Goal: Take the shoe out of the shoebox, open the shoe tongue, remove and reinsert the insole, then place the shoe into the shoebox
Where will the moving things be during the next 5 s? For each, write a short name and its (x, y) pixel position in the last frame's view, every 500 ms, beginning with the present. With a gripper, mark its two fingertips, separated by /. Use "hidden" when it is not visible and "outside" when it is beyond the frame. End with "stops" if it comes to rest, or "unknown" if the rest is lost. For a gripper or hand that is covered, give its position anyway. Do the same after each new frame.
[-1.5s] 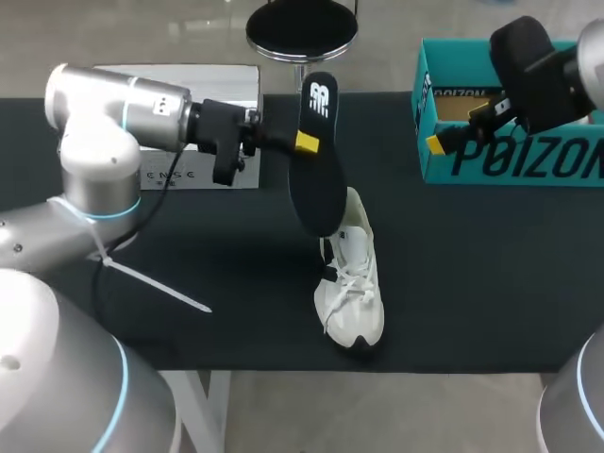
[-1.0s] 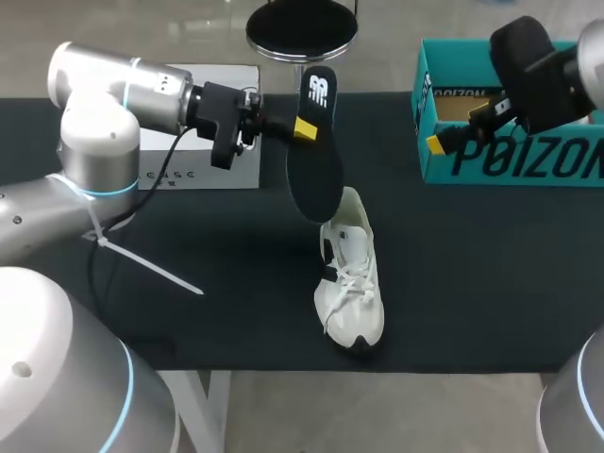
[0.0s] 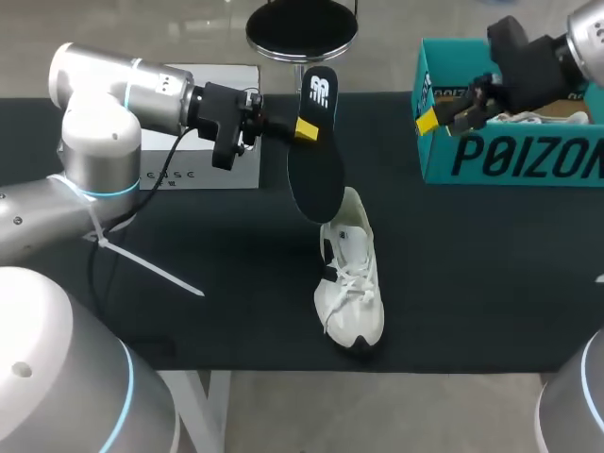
black insole: (317, 148) (317, 148) (317, 148) (317, 148) (317, 148) (317, 148) (317, 148) (317, 148) (322, 149) (339, 152) (352, 150)
robot's left gripper: (316, 136)/(316, 137) (316, 136)/(316, 137) (316, 136)/(316, 137) (316, 136)/(316, 137) (316, 136)/(316, 137) (316, 136)/(316, 137) (316, 136)/(316, 137) (315, 136)/(315, 138) (317, 133)/(312, 144) (290, 134)/(269, 150) (255, 158)/(224, 175)
robot's right gripper: (420, 128)/(446, 131) (394, 114)/(409, 123) (370, 124)/(384, 133) (355, 126)/(369, 136) (341, 122)/(356, 132) (321, 123)/(336, 133) (324, 128)/(330, 131) (324, 131)/(325, 132) (328, 131)/(329, 131) (350, 136)/(350, 137) (360, 133)/(360, 133)

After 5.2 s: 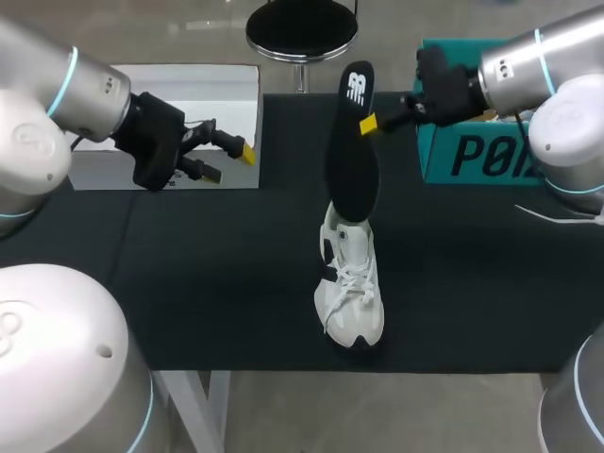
black insole: (353, 145) (358, 145) (356, 150) (358, 153) (357, 165) (355, 180) (353, 195) (351, 213) (349, 230) stops
robot's left gripper: (252, 161)/(221, 178) (252, 162)/(221, 178) (248, 168)/(217, 192) (235, 173)/(211, 212) stops
robot's right gripper: (361, 129)/(362, 129) (366, 127)/(366, 128) (363, 133)/(363, 133) (364, 138)/(365, 138) (361, 144)/(362, 144) (362, 163)/(363, 163) (359, 182)/(360, 182) (347, 198)/(348, 198) (351, 223)/(352, 224) (348, 214)/(360, 216) (341, 193)/(367, 195)

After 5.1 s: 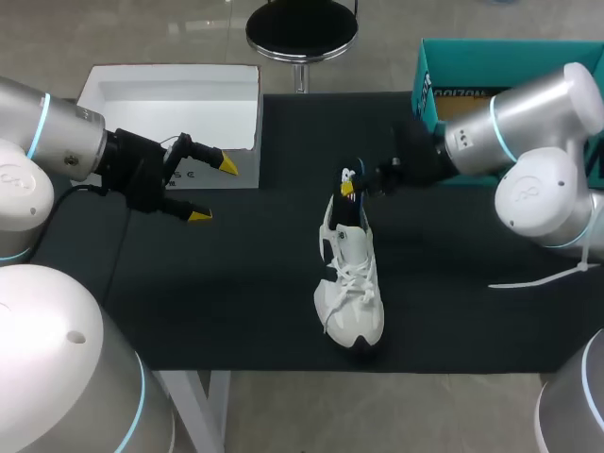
black insole: (350, 234) (349, 234) (348, 248) (346, 259) (346, 260) (346, 263) (346, 267) (349, 272) stops
robot's right gripper: (343, 192)/(365, 193) (351, 198)/(353, 198) (347, 211)/(348, 211) (341, 233)/(343, 233) (341, 217)/(352, 218) (348, 206)/(351, 206) (343, 222)/(344, 222) (346, 238)/(348, 238) (339, 219)/(361, 220) (346, 192)/(379, 190) (349, 193)/(363, 192)

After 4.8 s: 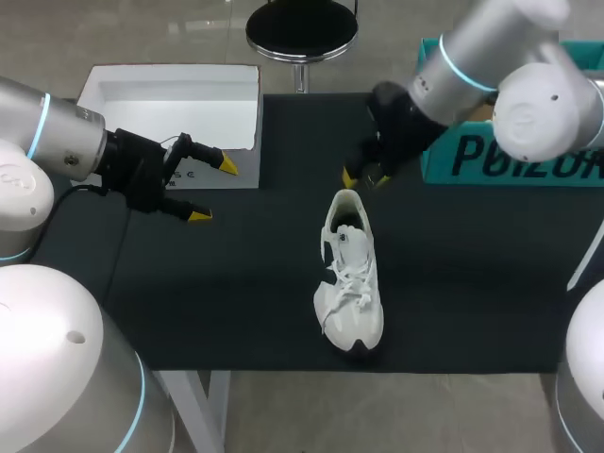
robot's right gripper: (346, 184)/(370, 182) (344, 204)/(345, 203) (331, 228)/(331, 228) (319, 216)/(319, 216) (339, 217)/(339, 217) (343, 244)/(344, 244) (342, 242)/(342, 242) (345, 237)/(346, 237) (344, 243)/(345, 242) (354, 239)/(354, 239) (334, 250)/(364, 246)

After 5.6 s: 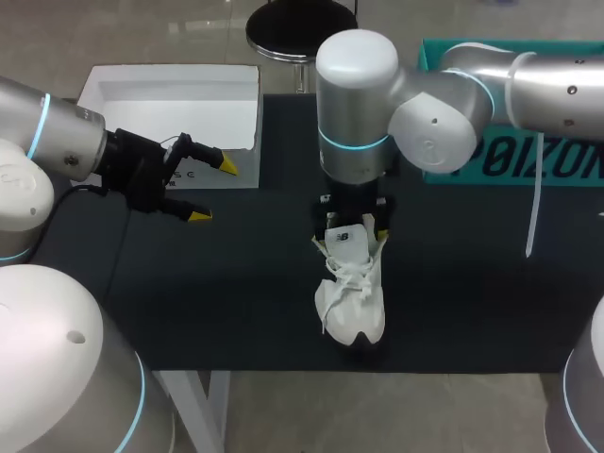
robot's right gripper: (328, 245)/(373, 238) (330, 238)/(376, 230) (331, 217)/(377, 209) (329, 217)/(372, 210) (335, 233)/(341, 232) (346, 248)/(346, 248) (355, 243)/(356, 243) (352, 232)/(352, 232) (336, 199)/(337, 199) (328, 201)/(328, 201) (312, 162)/(336, 150)

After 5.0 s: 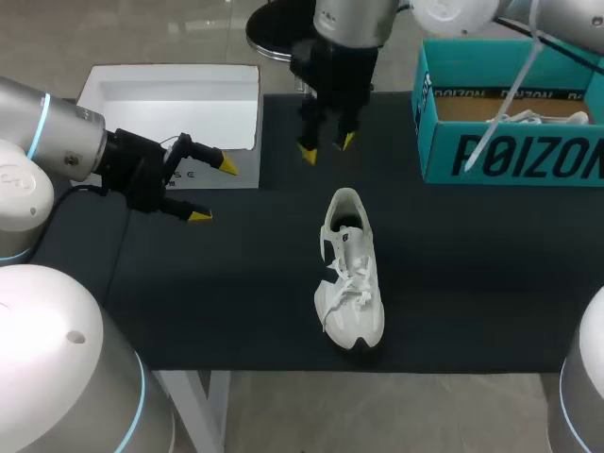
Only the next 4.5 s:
white sneaker: (350, 277) (350, 277) (350, 277) (350, 277) (350, 277) (350, 277) (350, 277) (350, 277) (350, 278) (355, 258)
robot's right gripper: (312, 162)/(336, 150) (315, 164)/(352, 148) (360, 184)/(382, 149) (359, 204)/(378, 169) (352, 204)/(368, 171) (353, 199)/(361, 166) (346, 206)/(353, 174) (345, 215)/(351, 185) (345, 217)/(348, 200) (346, 200)/(346, 197)

